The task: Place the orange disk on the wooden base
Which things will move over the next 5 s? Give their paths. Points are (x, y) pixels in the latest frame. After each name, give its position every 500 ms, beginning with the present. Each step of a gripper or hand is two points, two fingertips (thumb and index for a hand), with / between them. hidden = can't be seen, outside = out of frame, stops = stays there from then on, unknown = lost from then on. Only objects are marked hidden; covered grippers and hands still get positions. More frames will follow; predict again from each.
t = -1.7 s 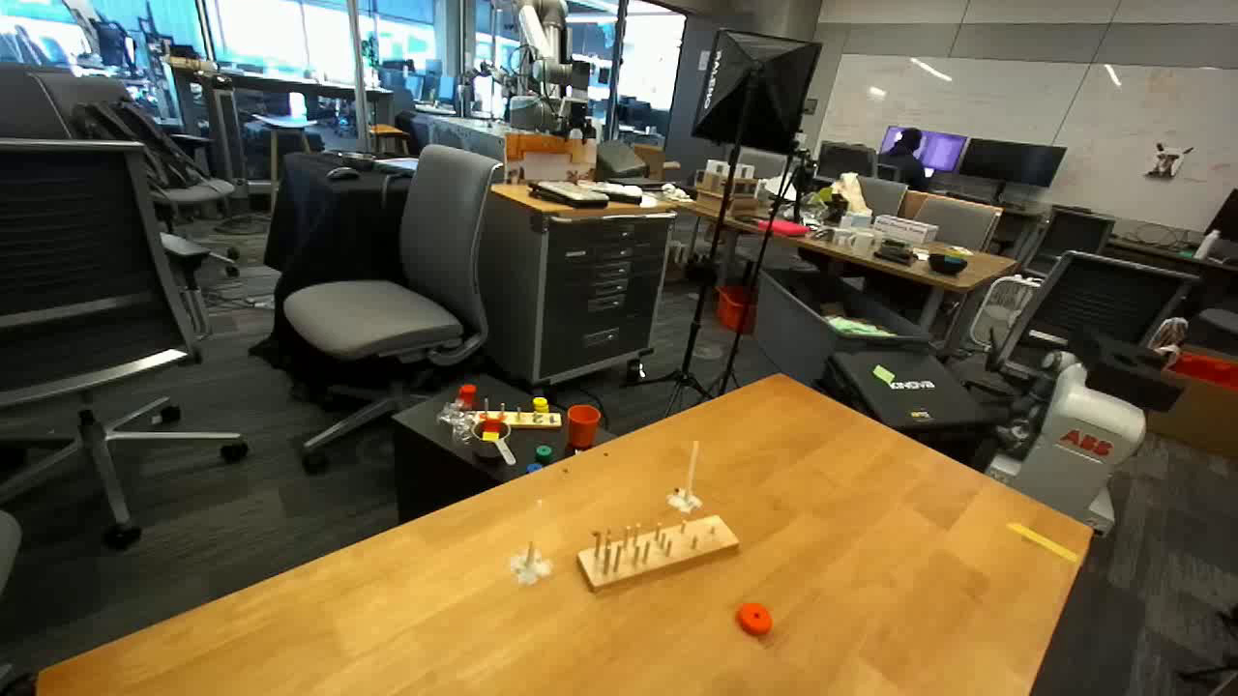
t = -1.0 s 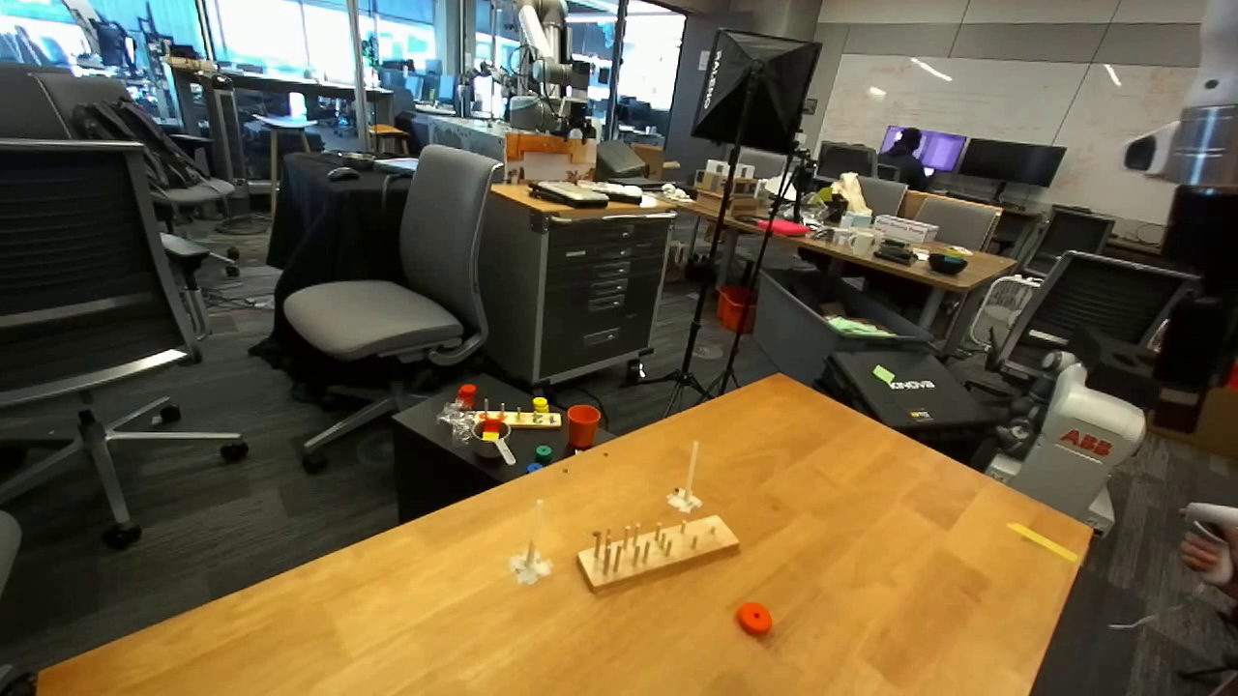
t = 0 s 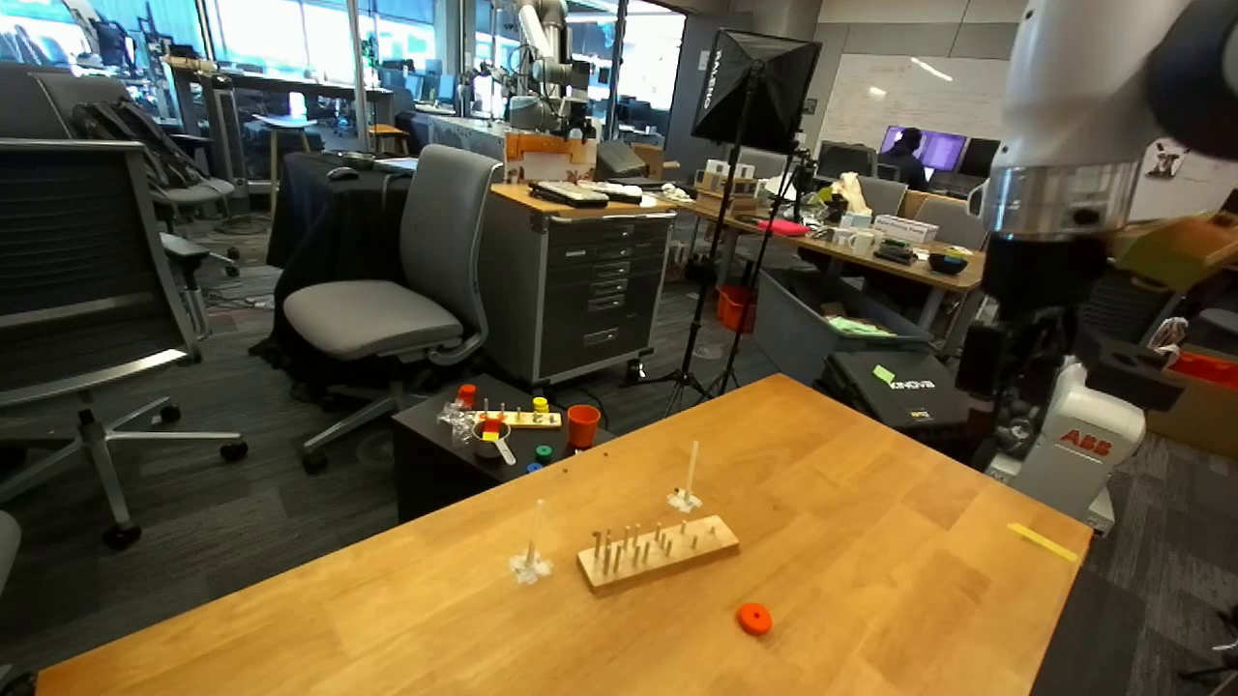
gripper: (1030, 401)/(983, 430) (915, 518)/(856, 545) (835, 552)/(773, 576) (801, 574)/(738, 597) (800, 588)/(737, 611) (795, 592)/(731, 614) (793, 599)/(726, 615) (779, 598)/(711, 606) (777, 602)/(708, 605) stops

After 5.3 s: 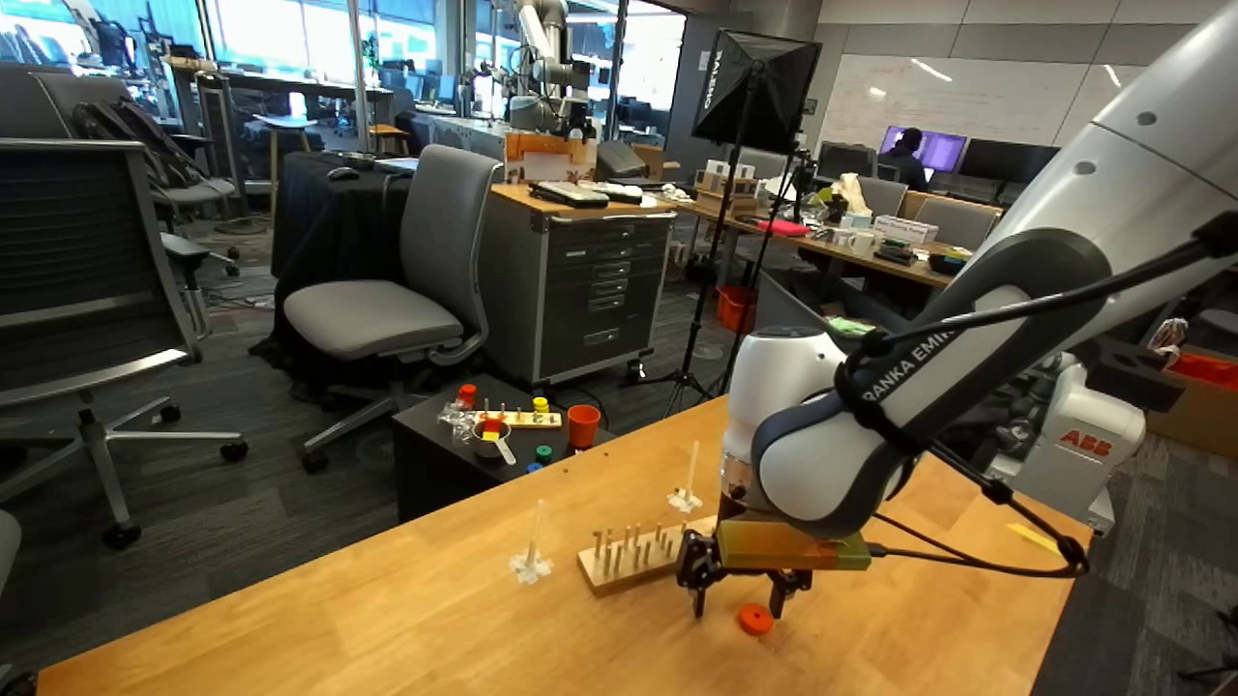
orange disk: (754, 619) (746, 619) (742, 619) (737, 600) (728, 553) (723, 537) (713, 536) (703, 534) (691, 536) (678, 541) (671, 543)
human hand: outside outside outside outside outside (1219, 558)/(1190, 571) (1211, 566)/(1179, 576) (1202, 574)/(1169, 581) (1205, 564)/(1173, 569) (1223, 527)/(1200, 533) outside
gripper: (771, 613)/(700, 612) (766, 618)/(702, 616) (756, 623)/(722, 622) (753, 605)/(720, 603) (743, 554)/(710, 552) (740, 538)/(708, 537) (727, 527)/(696, 526) (717, 536)/(687, 535) (707, 538)/(678, 537) (712, 543)/(666, 543) (700, 500)/(634, 500)

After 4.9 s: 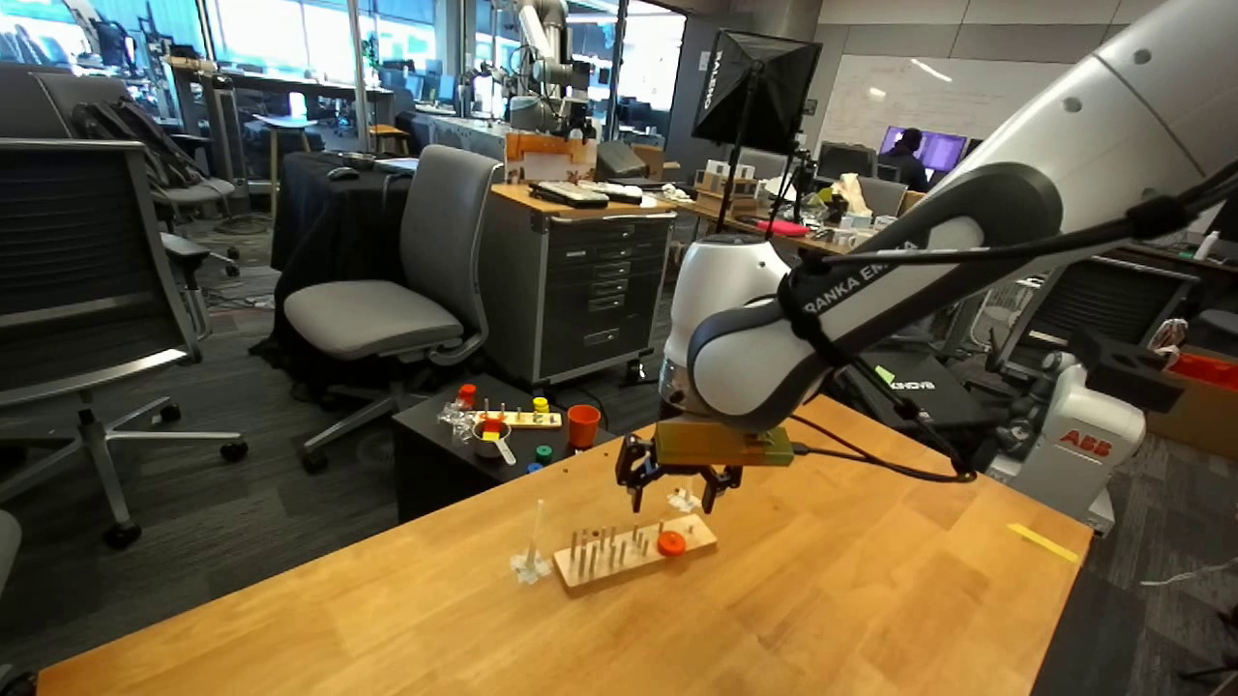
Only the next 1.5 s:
gripper: (703, 508)/(638, 508) (700, 485)/(630, 490) (758, 561)/(687, 583) (791, 571)/(725, 605)

